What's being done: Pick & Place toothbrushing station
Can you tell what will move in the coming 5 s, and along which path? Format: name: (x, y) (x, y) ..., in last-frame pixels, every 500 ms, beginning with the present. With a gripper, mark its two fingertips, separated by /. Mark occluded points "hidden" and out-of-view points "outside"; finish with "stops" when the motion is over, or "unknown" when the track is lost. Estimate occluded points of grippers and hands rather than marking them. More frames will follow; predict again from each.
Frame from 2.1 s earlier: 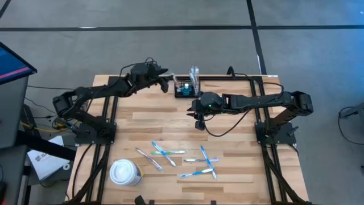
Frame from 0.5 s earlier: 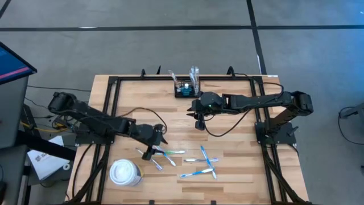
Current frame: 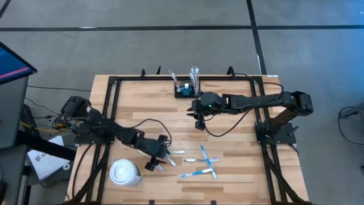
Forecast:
blue and white toothbrush: (164, 154) (164, 154) (164, 154) (164, 154) (164, 154) (164, 154) (165, 152) (166, 143) (168, 125) (169, 108) (175, 92)
robot's left gripper: (170, 155)/(167, 163) (172, 156)/(168, 163) (170, 157)/(168, 162) (171, 156)/(168, 161) (171, 157)/(169, 162) (171, 159)/(170, 160) (171, 157)/(171, 157) (174, 147)/(174, 147) (174, 122)/(174, 122) (174, 102)/(174, 102) (178, 87)/(178, 87)

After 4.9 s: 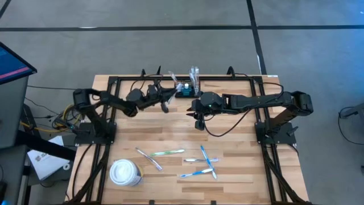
blue and white toothbrush: (175, 94) (178, 85) (180, 78) (181, 77) (182, 77) (182, 77) (182, 77) (182, 78) (182, 79) stops
robot's left gripper: (177, 89)/(177, 89) (177, 75)/(177, 75) (183, 70)/(183, 70) (182, 69)/(182, 69) (184, 70)/(184, 70) (185, 70)/(185, 71) (185, 70)/(185, 71) (183, 71)/(184, 72) stops
robot's right gripper: (187, 114)/(187, 111) (187, 112)/(187, 109) (189, 104)/(189, 101) (189, 97)/(189, 94) stops

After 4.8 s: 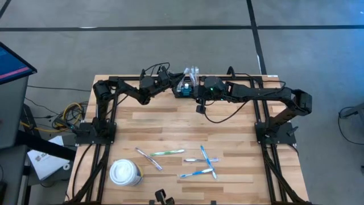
robot's left gripper: (184, 74)/(185, 74) (184, 74)/(186, 76) (187, 77)/(188, 81) (186, 77)/(188, 81) (185, 75)/(187, 79) (185, 78)/(187, 81) (186, 80)/(186, 80) (185, 78)/(185, 78) (183, 80)/(183, 80) (183, 79)/(184, 81) (175, 85)/(176, 87)

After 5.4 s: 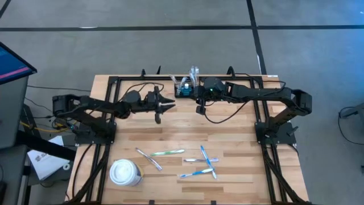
robot's left gripper: (175, 102)/(176, 105) (177, 119)/(177, 122) (178, 145)/(178, 149) (177, 151)/(177, 154) (177, 150)/(177, 153) (176, 149)/(176, 152) (176, 150)/(176, 153) (175, 150)/(175, 153) (178, 147)/(179, 153) stops
robot's right gripper: (190, 98)/(190, 95) (189, 98)/(190, 95) (190, 101)/(191, 98) (190, 105)/(190, 102) stops

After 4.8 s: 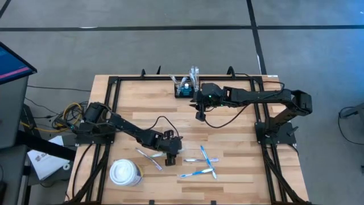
green and white toothbrush: (167, 153) (168, 151) (169, 147) (172, 135) (172, 118) (170, 102) (168, 90) (170, 80) (172, 75) (174, 71) (177, 70)
robot's left gripper: (178, 147)/(178, 153) (176, 150)/(177, 152) (176, 150)/(176, 150) (181, 135)/(181, 135) (181, 113)/(181, 113) (177, 97)/(177, 97) (175, 84)/(175, 84) (174, 74)/(174, 74) (175, 67)/(175, 67) (176, 63)/(176, 64) (179, 63)/(179, 63)

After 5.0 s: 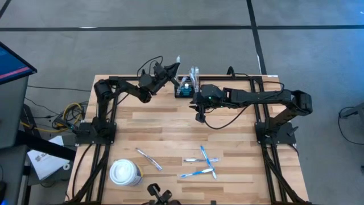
green and white toothbrush: (177, 70) (178, 69) (178, 69) (179, 70) (179, 71) (181, 70) (181, 70) (180, 71) (180, 73) (181, 80) (177, 82)
robot's left gripper: (179, 63)/(179, 63) (180, 63)/(181, 63) (180, 62)/(180, 62) (181, 63)/(181, 63) (181, 64)/(181, 64) (184, 64)/(184, 64) (184, 64)/(184, 64) (182, 64)/(183, 64) (183, 67)/(183, 67) (186, 74)/(186, 74) (179, 77)/(179, 77)

